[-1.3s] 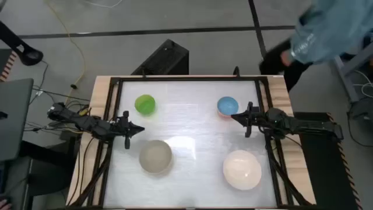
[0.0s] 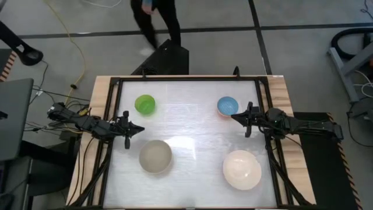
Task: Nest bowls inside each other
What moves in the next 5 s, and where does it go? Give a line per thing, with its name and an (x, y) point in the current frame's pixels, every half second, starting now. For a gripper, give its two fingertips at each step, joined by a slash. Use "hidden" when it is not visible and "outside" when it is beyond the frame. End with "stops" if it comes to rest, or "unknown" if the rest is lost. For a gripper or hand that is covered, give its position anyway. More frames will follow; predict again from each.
robot's left gripper: (145, 129)/(145, 129) (145, 129)/(145, 129) (145, 126)/(145, 126) (143, 120)/(143, 120) (142, 114)/(142, 114) stops
robot's right gripper: (231, 117)/(231, 116) (231, 117)/(231, 116) (231, 117)/(231, 116) (231, 117)/(231, 116) (234, 108)/(234, 107) (212, 112)/(212, 110) (177, 130)/(177, 128) (162, 145)/(163, 136) (158, 146)/(161, 136) (160, 146)/(161, 141) (161, 146)/(162, 146)

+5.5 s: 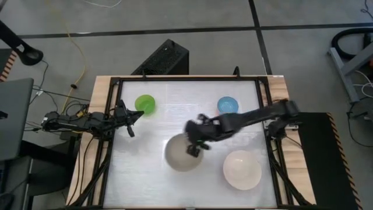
gray bowl: (184, 152) (226, 161) (242, 166) (243, 170) (240, 168) (236, 166) (220, 159) (203, 149) (192, 143) stops
cream bowl: (242, 170) (242, 170) (242, 170) (242, 170) (240, 168) (236, 165) (220, 160) (203, 150) (192, 144) stops
robot's right gripper: (187, 138)/(187, 137) (234, 149)/(234, 149) (252, 154)/(252, 153) (252, 159)/(252, 159) (254, 161)/(255, 161) (249, 158)/(250, 158) (230, 152)/(230, 151) (203, 138)/(203, 138) (199, 132)/(200, 132) stops

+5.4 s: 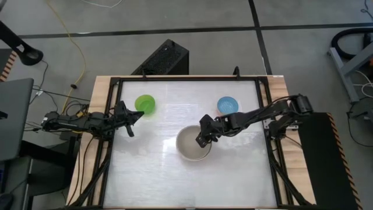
robot's right gripper: (198, 135)/(202, 131) (200, 133)/(204, 128) (199, 126)/(203, 121) (201, 132)/(201, 131) (193, 139)/(193, 139) (192, 132)/(192, 132) (222, 106)/(222, 106) (220, 111)/(223, 107) (218, 115)/(224, 108) (220, 115)/(223, 112) (221, 112)/(221, 112)

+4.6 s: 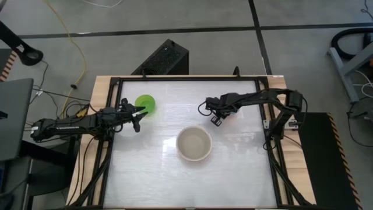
small blue bowl: (228, 107) (219, 108) (201, 123) (192, 136) (194, 139) (194, 140) stops
robot's right gripper: (222, 114)/(223, 112) (218, 113)/(219, 112) (194, 131)/(194, 130) (189, 153)/(189, 151) (190, 152)/(190, 150) (189, 153)/(190, 152) (190, 154)/(191, 151) (191, 157)/(193, 149) (186, 153)/(188, 144) (170, 141)/(172, 132) (176, 127)/(178, 118)

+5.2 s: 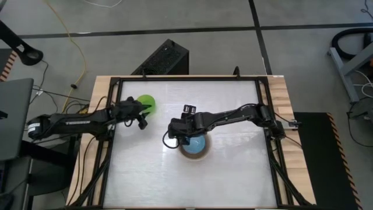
small green bowl: (145, 104) (145, 104) (150, 114) (155, 123) (159, 132) (164, 140) (169, 145) (173, 145) (180, 141) (187, 137) (191, 137)
robot's left gripper: (149, 108)/(151, 112) (151, 109)/(153, 113) (151, 113)/(152, 115) (159, 132)/(159, 132) (159, 144)/(159, 144) (161, 153)/(161, 153) (165, 157)/(165, 157) (165, 157)/(165, 158) (170, 144)/(166, 150) (159, 125)/(158, 131) (159, 127)/(159, 133)
robot's right gripper: (181, 124)/(183, 116) (192, 113)/(194, 106) (194, 116)/(195, 109) (185, 135)/(184, 129) (174, 140)/(173, 133) (173, 147)/(171, 140) (178, 152)/(175, 146) (179, 157)/(179, 156) (183, 159)/(183, 159) (192, 147)/(192, 147) (192, 150)/(192, 150)

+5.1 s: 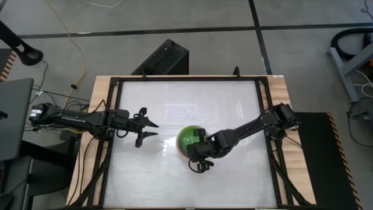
robot's left gripper: (159, 127)/(159, 133) (159, 128)/(158, 134) (159, 128)/(158, 134) (159, 128)/(158, 134) (158, 126)/(157, 132) (155, 116)/(155, 123) (148, 104)/(150, 110) (148, 107)/(149, 112) (147, 107)/(148, 112) (148, 110)/(149, 115) (148, 113)/(149, 118)
robot's right gripper: (192, 151)/(192, 151) (194, 151)/(194, 151) (193, 151)/(193, 149) (192, 152)/(192, 145) (202, 146)/(200, 136) (215, 123)/(215, 115) (225, 115)/(226, 110) (235, 112)/(235, 111) (233, 116)/(233, 116) stops

